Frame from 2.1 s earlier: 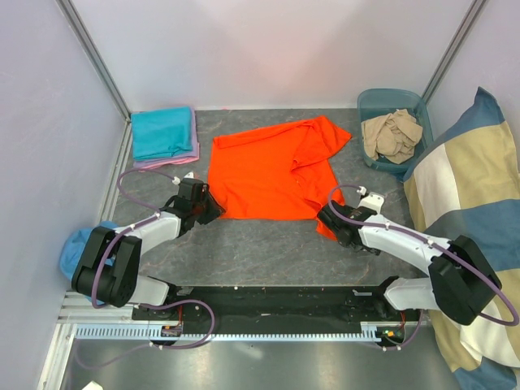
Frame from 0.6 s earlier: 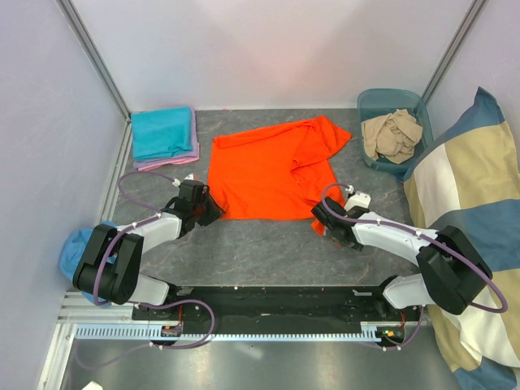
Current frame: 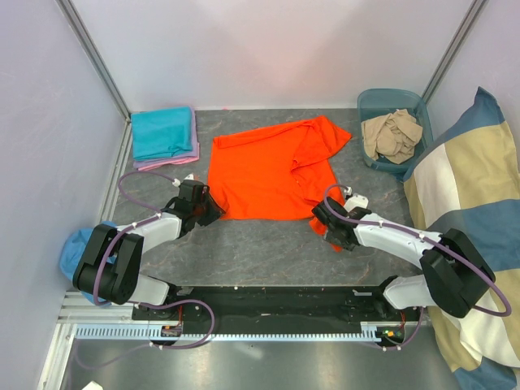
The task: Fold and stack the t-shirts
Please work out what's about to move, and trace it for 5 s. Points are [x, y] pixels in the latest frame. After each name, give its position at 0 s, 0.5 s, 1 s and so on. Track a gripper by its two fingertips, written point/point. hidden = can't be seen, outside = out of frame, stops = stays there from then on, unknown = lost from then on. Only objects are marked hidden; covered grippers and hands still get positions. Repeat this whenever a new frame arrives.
orange t-shirt: [275, 173] [275, 173] [275, 174] [271, 174] [271, 175] [271, 175] [269, 175] [266, 182] [263, 190] [271, 188] [297, 174]
robot's left gripper: [220, 215]/[224, 212] [220, 214]/[224, 212] [217, 215]/[222, 212] [197, 218]/[211, 207] [195, 219]/[207, 210] [198, 218]/[202, 215] [200, 217]/[200, 217] [194, 158]/[194, 158] [168, 129]/[168, 129] [181, 102]/[181, 102] [181, 102]/[181, 102]
robot's right gripper: [332, 239]/[344, 243] [331, 240]/[341, 244] [333, 240]/[333, 240] [331, 239]/[331, 239] [328, 238]/[328, 238] [328, 237]/[328, 237] [328, 235]/[328, 235] [334, 179]/[334, 179] [376, 154]/[376, 154] [382, 125]/[382, 125] [374, 112]/[374, 112]

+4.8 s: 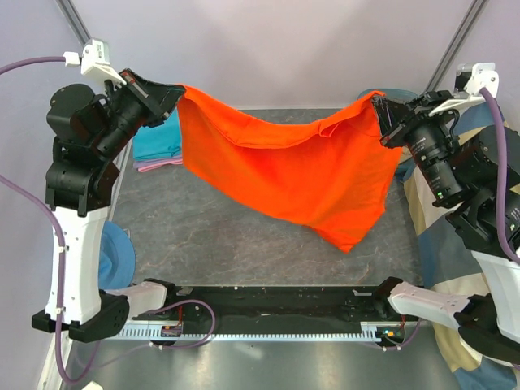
orange t-shirt: [298, 168] [297, 181] [267, 201] [282, 111] [281, 128] [277, 158] [275, 175] [278, 180] [281, 186] [281, 189] [280, 192]
robot's left gripper: [183, 86]/[183, 86] [178, 133]/[178, 133] [199, 97]/[199, 97] [199, 53]/[199, 53] [200, 160]/[200, 160] [201, 210]/[201, 210] [190, 216]/[190, 216] [190, 222]/[190, 222] [190, 223]/[190, 223] [178, 225]/[197, 208] [177, 218]/[197, 202]
robot's right gripper: [377, 94]/[377, 94] [387, 141]/[387, 141] [342, 107]/[342, 107] [350, 44]/[350, 44] [341, 152]/[341, 152] [336, 219]/[336, 219] [339, 227]/[339, 227] [347, 242]/[347, 242] [354, 250]/[354, 250] [350, 228]/[370, 241] [350, 221]/[371, 232]

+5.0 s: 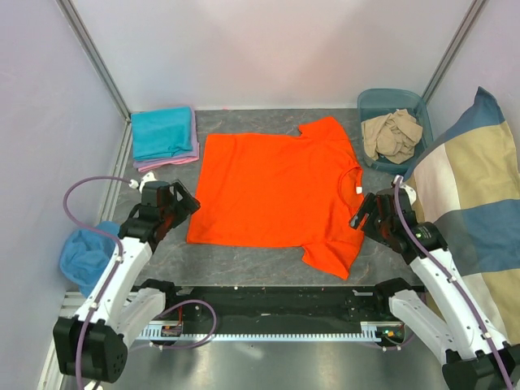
robot's left gripper: [177, 218]/[197, 202] [184, 229]/[203, 214] [187, 226]/[206, 212] [188, 229]/[206, 215] [191, 229]/[210, 215] [194, 229]/[212, 215] [198, 228]/[216, 215] stops
robot's right gripper: [350, 221]/[371, 232] [341, 249]/[358, 258] [332, 261]/[348, 269] [322, 268]/[341, 273] [324, 261]/[347, 268] [325, 258]/[350, 266] [324, 267]/[350, 276] [326, 272]/[353, 280] [328, 254]/[354, 266] [334, 251]/[361, 260] [323, 254]/[350, 260]

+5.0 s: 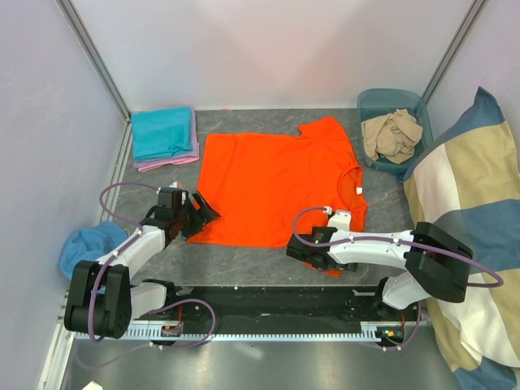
robot's right gripper: [324, 254]/[351, 261] [310, 246]/[337, 253] [312, 249]/[340, 255] [305, 267]/[333, 273] [312, 272]/[340, 281] [315, 268]/[342, 280] [322, 270]/[348, 282] [318, 268]/[335, 275] [322, 269]/[325, 270] [322, 269]/[322, 269] [307, 265]/[323, 271]

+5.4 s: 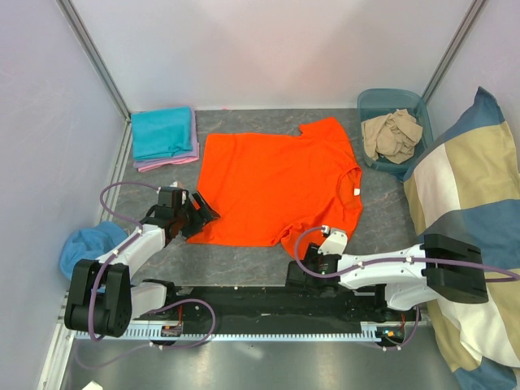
robot's left gripper: [202, 228]/[218, 216] [202, 228]/[218, 216] [198, 229]/[216, 215] [190, 223]/[209, 209] [188, 238]/[204, 223] [176, 248]/[191, 233] [181, 247]/[186, 241] [183, 240]/[188, 234] [182, 239]/[190, 231] [184, 242]/[191, 235] [189, 235]/[189, 235]
robot's right gripper: [307, 265]/[323, 271] [307, 262]/[314, 265] [297, 263]/[297, 263] [313, 268]/[313, 268] [321, 268]/[321, 268] stops

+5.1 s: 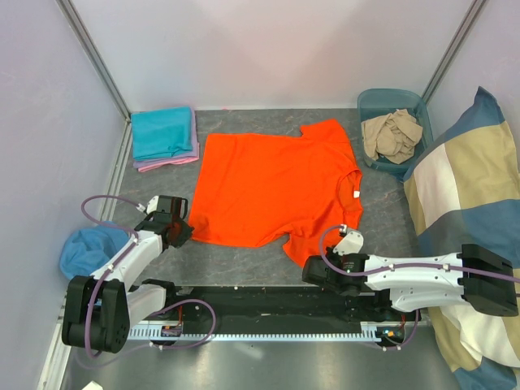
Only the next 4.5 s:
orange t-shirt: [278, 192] [278, 192] [278, 192] [278, 192] [278, 192] [281, 188] [281, 181] [279, 174] stops
robot's left gripper: [189, 235]/[189, 235] [189, 235]/[189, 235] [188, 235]/[188, 235] [188, 235]/[188, 235] [188, 235]/[188, 235] [187, 208]/[187, 208] [188, 202]/[188, 202] [192, 189]/[192, 189] [194, 182]/[194, 182] [197, 177]/[197, 177]
robot's right gripper: [324, 269]/[324, 269] [319, 265]/[331, 270] [313, 270]/[326, 274] [316, 272]/[324, 274] [316, 271]/[316, 271] [324, 252]/[324, 252] [350, 233]/[350, 233] [360, 211]/[360, 211] [361, 194]/[361, 194] [360, 189]/[360, 189]

